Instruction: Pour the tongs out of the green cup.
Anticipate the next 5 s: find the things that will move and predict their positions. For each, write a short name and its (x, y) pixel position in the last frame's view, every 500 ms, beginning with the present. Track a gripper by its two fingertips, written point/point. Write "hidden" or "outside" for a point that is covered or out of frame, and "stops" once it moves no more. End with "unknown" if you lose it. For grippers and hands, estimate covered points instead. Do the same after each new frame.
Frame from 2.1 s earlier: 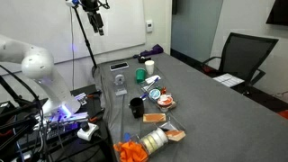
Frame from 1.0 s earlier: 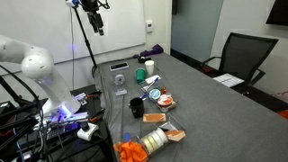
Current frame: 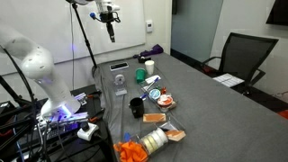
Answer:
gripper: (114, 41)/(112, 39) (121, 44)/(121, 42) (126, 45)/(126, 44) (129, 46)/(130, 44) (129, 46)/(131, 44) (134, 50)/(136, 49) (139, 56)/(141, 55) (140, 58)/(141, 57) (140, 60)/(141, 59) (141, 65)/(141, 63) (140, 69)/(140, 67)

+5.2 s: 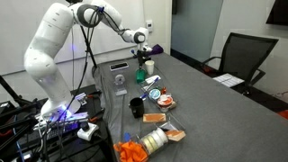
green cup: (140, 75) (140, 75) (140, 75) (138, 75) (136, 74) (130, 71) (124, 68) (123, 67) (127, 68) (135, 69) (138, 68)
gripper: (140, 70)/(140, 68) (141, 72)/(140, 69) (140, 72)/(140, 71) (140, 70)/(140, 70) (136, 70)/(136, 70) (128, 65)/(128, 65) (124, 62)/(124, 63) (120, 59)/(120, 60) (128, 64)/(128, 64) (135, 64)/(136, 64) (139, 63)/(139, 63)

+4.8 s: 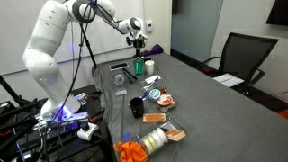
green cup: (139, 67) (138, 70) (131, 68) (126, 65) (125, 63) (125, 61) (132, 63) (136, 66) (137, 69) stops
gripper: (138, 62)/(138, 62) (139, 65)/(138, 65) (132, 66)/(132, 65) (128, 63)/(128, 63) (126, 61)/(125, 61) (126, 60)/(126, 59) (133, 61)/(133, 61) (137, 65)/(137, 64) (137, 68)/(137, 67) (137, 70)/(136, 68) (136, 70)/(135, 66)

